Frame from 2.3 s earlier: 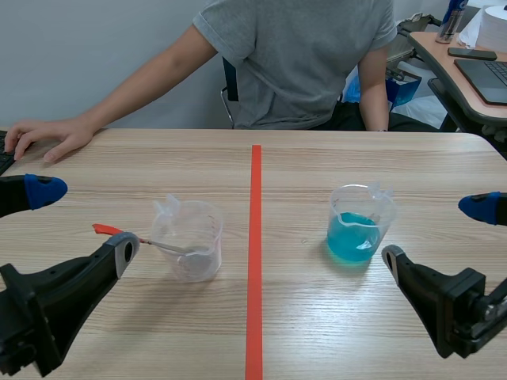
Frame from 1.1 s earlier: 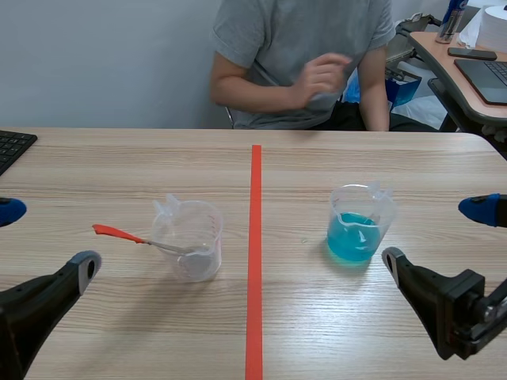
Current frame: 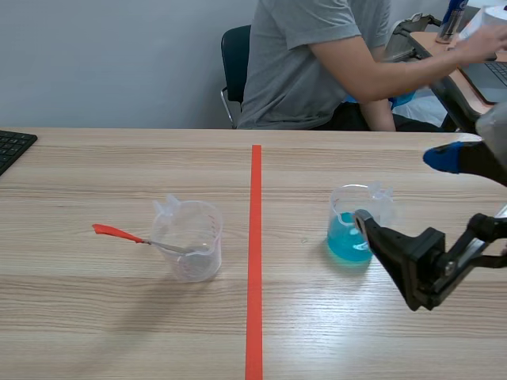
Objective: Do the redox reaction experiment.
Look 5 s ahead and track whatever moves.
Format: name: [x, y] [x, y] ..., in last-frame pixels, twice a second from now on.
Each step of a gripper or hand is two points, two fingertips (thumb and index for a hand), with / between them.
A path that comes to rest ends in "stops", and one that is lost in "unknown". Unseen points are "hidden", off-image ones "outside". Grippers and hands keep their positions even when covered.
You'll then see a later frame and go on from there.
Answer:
metal strip with red tab: [157, 244] [157, 244] hidden hidden hidden [168, 242] hidden [185, 223] [188, 208] [198, 173] [248, 141]
human hand: [497, 52]/[505, 38] [504, 76]/[505, 66] [505, 80]/[505, 72] [504, 80]/[505, 72] [502, 78]/[505, 70] [503, 79]/[505, 71] [504, 80]/[505, 73] [504, 79]/[505, 70] [504, 80]/[505, 71] outside outside
robot's right gripper: [358, 219]/[421, 163] [240, 241]/[294, 161] [120, 273]/[176, 170] [88, 300]/[140, 207] [88, 263]/[145, 183] [109, 227]/[148, 180] [130, 202]/[133, 199] [167, 177]/[169, 175] [161, 161]/[163, 159] [169, 120]/[171, 118] [205, 41]/[207, 39]

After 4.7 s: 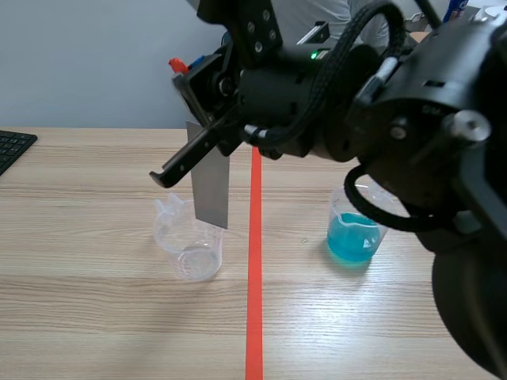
metal strip with red tab: [204, 157] [277, 131] [350, 107] [389, 108] [401, 115] [394, 108] stops
robot's left gripper: outside outside outside outside outside outside outside outside [9, 224]/[9, 224] [170, 196]/[170, 196] [256, 194]/[256, 194]
robot's right gripper: [179, 87]/[182, 86] [240, 37]/[242, 36] [342, 18]/[344, 16] [395, 9]/[396, 8] [415, 25]/[416, 24] [396, 21]/[398, 20] stops

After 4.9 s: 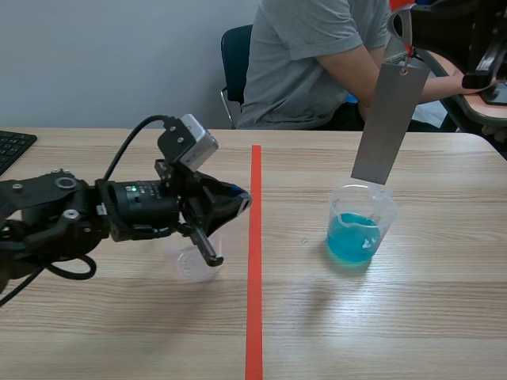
metal strip with red tab: [391, 107] [391, 107] [391, 107] [391, 107] [391, 107] [391, 107] [391, 107] [391, 107] [391, 107] [391, 107] [379, 125]
robot's left gripper: [244, 195]/[244, 195] [290, 182]/[290, 182] [316, 177]/[316, 177] [333, 174]/[333, 174] [332, 174]/[332, 174] [330, 171]/[330, 171] [220, 174]/[220, 174] [13, 221]/[13, 221] outside outside outside
robot's right gripper: [396, 22]/[397, 21] [396, 22]/[397, 21] [396, 22]/[397, 21] [396, 22]/[397, 21] [396, 22]/[397, 21] [396, 22]/[397, 21] [396, 22]/[397, 21] [396, 22]/[397, 21] [396, 22]/[397, 21] [396, 23]/[398, 22] [382, 49]/[383, 47]

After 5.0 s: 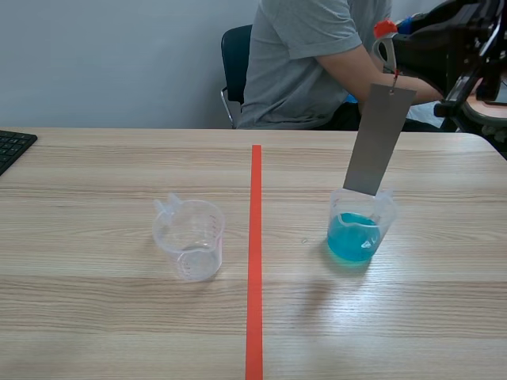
metal strip with red tab: [379, 125] [386, 135] [386, 150] [376, 173] [369, 188] [369, 188] [370, 186] [372, 179] [375, 168] [378, 141] [381, 114]
robot's right gripper: [382, 49]/[383, 47] [377, 53]/[378, 52] [381, 79]/[382, 78] [373, 131]/[374, 130] [365, 141]/[366, 140] [365, 141]/[366, 140] [365, 141]/[366, 140] [367, 141]/[368, 140] [371, 108]/[372, 107] [377, 58]/[378, 56] [385, 23]/[386, 22]

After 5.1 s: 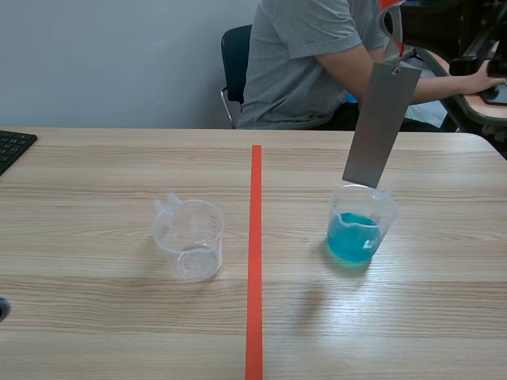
robot's left gripper: outside [126, 217]/[126, 217] [270, 194]/[270, 194] [292, 185]/[292, 185] [323, 174]/[323, 174] [331, 174]/[331, 174] [331, 174]/[331, 174] [312, 166]/[312, 166] [128, 179]/[128, 179] outside outside

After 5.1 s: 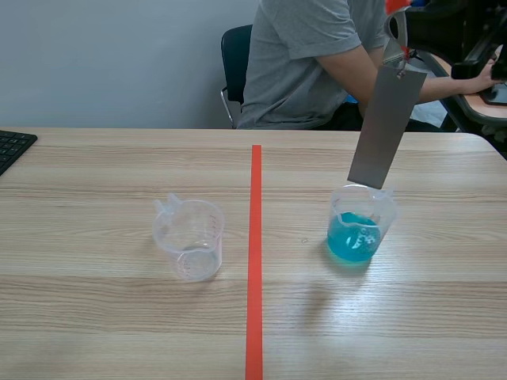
metal strip with red tab: [387, 112] [382, 122] [378, 143] [374, 165] [371, 182] [371, 183] [371, 183] [371, 184] [371, 184] [374, 162] [377, 136]
human hand: [502, 81]/[505, 73] [505, 82]/[505, 75] [505, 82]/[505, 75] [505, 82]/[505, 75] [505, 82]/[505, 75] [505, 82]/[505, 74] [505, 81]/[505, 73] [505, 81]/[505, 73] [505, 81]/[505, 73] [502, 78]/[505, 67] [497, 76]/[502, 61]
robot's right gripper: [393, 26]/[394, 25] [380, 45]/[382, 43] [388, 55]/[389, 54] [375, 102]/[376, 101] [368, 135]/[369, 134] [369, 137]/[370, 136] [369, 137]/[370, 136] [369, 137]/[370, 136] [369, 137]/[370, 136] [368, 130]/[369, 129] [378, 76]/[379, 75]

